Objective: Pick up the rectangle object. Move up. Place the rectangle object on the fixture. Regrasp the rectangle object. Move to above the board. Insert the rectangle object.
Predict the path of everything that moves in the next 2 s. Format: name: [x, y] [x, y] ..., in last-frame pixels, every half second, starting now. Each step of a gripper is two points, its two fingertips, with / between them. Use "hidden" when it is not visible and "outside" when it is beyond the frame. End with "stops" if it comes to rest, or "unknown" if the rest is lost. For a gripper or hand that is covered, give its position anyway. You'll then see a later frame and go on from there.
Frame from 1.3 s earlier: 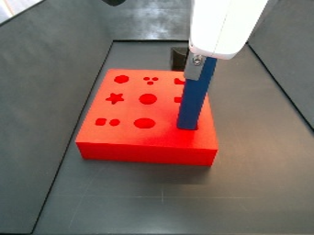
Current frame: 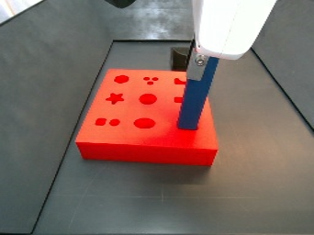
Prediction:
blue rectangular peg: [198, 86] [198, 87] [197, 97] [194, 103] [191, 109]
gripper: [195, 81]/[194, 67] [195, 81]/[194, 67] [195, 92]/[193, 78] [192, 98]/[190, 84] [188, 109]/[186, 95]

